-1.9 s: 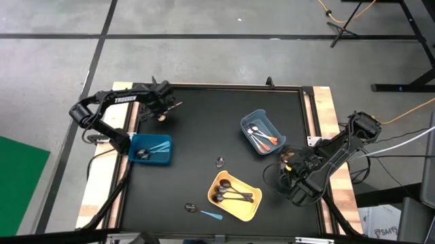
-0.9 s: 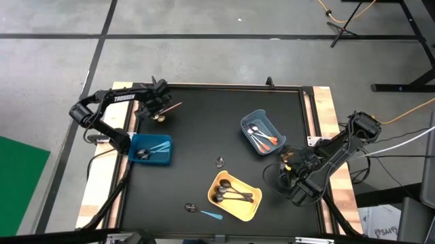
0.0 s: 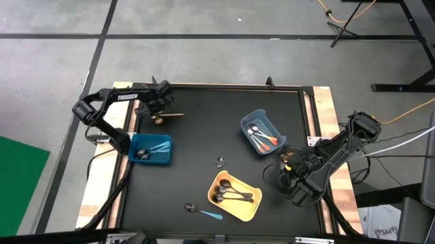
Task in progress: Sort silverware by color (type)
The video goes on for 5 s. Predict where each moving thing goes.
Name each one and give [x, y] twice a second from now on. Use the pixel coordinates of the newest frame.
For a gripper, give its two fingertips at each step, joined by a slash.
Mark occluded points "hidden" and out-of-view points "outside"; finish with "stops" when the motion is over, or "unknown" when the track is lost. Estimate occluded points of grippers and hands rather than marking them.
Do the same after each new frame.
copper spoon: [163, 108] [173, 100] [190, 90] [209, 102] [217, 124] [220, 133] [222, 132] [222, 131] [223, 130] stops
left gripper: [160, 112]/[164, 113] [170, 104]/[173, 105] [186, 95]/[189, 97] [203, 101]/[204, 104] [213, 119]/[212, 122] [218, 128]/[216, 131] [220, 128]/[218, 131] [220, 128]/[218, 131] [222, 126]/[220, 130] [223, 125]/[220, 130] [224, 124]/[220, 130]
right gripper: [287, 174]/[297, 169] [287, 174]/[297, 169] [287, 174]/[296, 169] [279, 168]/[287, 162] [256, 148]/[262, 140] [233, 134]/[238, 127] [225, 138]/[230, 132] [225, 137]/[229, 132] [227, 135]/[229, 131] stops

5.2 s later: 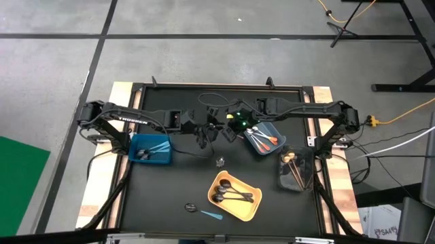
copper spoon: [226, 129] [243, 120] [275, 131] [287, 154] [293, 167] stops
left gripper: [225, 123]/[220, 130] [222, 121]/[218, 130] [221, 121]/[217, 129] [221, 121]/[217, 129] [221, 121]/[217, 129] [220, 119]/[217, 128] [216, 111]/[213, 121] [204, 106]/[201, 117] [187, 106]/[184, 118] [174, 110]/[171, 121] [170, 112]/[168, 120]
right gripper: [229, 132]/[231, 129] [243, 123]/[245, 120] [274, 134]/[277, 131] [287, 157]/[290, 156] [292, 171]/[296, 169] [292, 172]/[296, 171] [292, 172]/[296, 171] [292, 172]/[296, 171] [290, 173]/[298, 169] [287, 174]/[296, 168] [271, 164]/[278, 157]

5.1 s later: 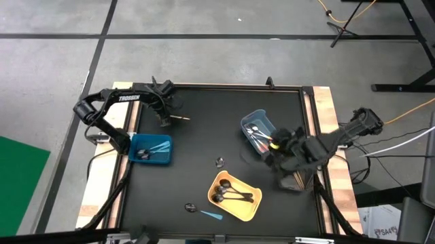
gold spoon: [172, 117] [173, 116] [184, 116] [202, 122] [217, 130] [221, 132] [222, 131] [222, 130] [223, 129] stops
left gripper: [169, 113]/[168, 120] [170, 114]/[169, 117] [181, 114]/[181, 117] [199, 119]/[198, 122] [213, 126]/[212, 129] [218, 127]/[216, 130] [218, 127]/[216, 129] [219, 126]/[217, 129] [219, 124]/[217, 128] [220, 122]/[216, 128] [220, 120]/[216, 128]
right gripper: [266, 162]/[274, 155] [247, 142]/[254, 134] [235, 135]/[241, 128] [226, 126]/[234, 126] [221, 126]/[230, 130] [220, 131]/[229, 134] [222, 133]/[229, 134] [224, 133]/[228, 132] [225, 132]/[228, 130] [227, 130]/[229, 127] [227, 128]/[229, 126]

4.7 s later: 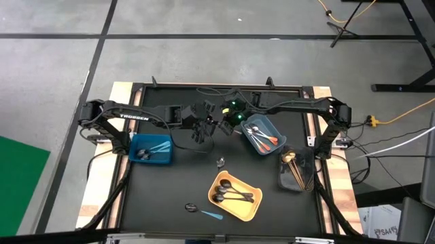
gold spoon: [224, 126] [224, 125] [226, 124] [235, 121] [258, 130] [278, 148] [289, 162] [294, 170] stops
left gripper: [220, 121]/[216, 127] [220, 120]/[215, 128] [218, 120]/[214, 129] [215, 123]/[210, 131] [210, 129]/[206, 138] [207, 143]/[202, 151] [205, 156]/[199, 164] [205, 161]/[199, 169] [205, 161]/[199, 169] [204, 163]/[198, 170] [201, 170]/[195, 178]
right gripper: [227, 129]/[229, 126] [227, 128]/[229, 125] [228, 127]/[230, 124] [237, 124]/[239, 121] [259, 134]/[262, 131] [278, 151]/[282, 149] [289, 166]/[293, 164] [294, 174]/[298, 172] stops

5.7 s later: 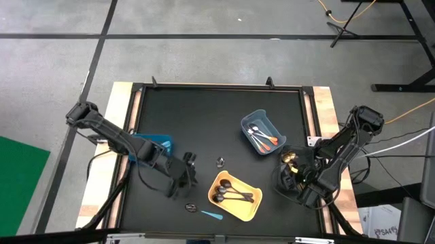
blue-handled spoon: [203, 211] [203, 211] [203, 211] [203, 211] [203, 211] [200, 207] [198, 205] [196, 204] [200, 203] [204, 201] [187, 183]
left gripper: [198, 181]/[190, 189] [197, 198]/[189, 207] [198, 204]/[191, 212] [200, 206]/[194, 214] [199, 207]/[194, 213] [196, 204]/[194, 208] [195, 202]/[193, 206] [194, 201]/[192, 205] [197, 200]/[195, 203] [200, 199]/[198, 202] [184, 181]/[183, 185]

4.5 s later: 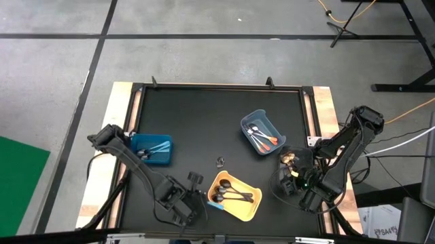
blue-handled spoon: [204, 201] [187, 183] [170, 166] [154, 148] [154, 150] [155, 148] [157, 147] [157, 147] hidden hidden hidden
left gripper: [200, 199]/[198, 202] [184, 181]/[183, 185] [167, 164]/[167, 167] [150, 146]/[151, 150] [150, 149]/[151, 153] [151, 147]/[153, 154] [159, 143]/[159, 152] [168, 139]/[167, 149] stops

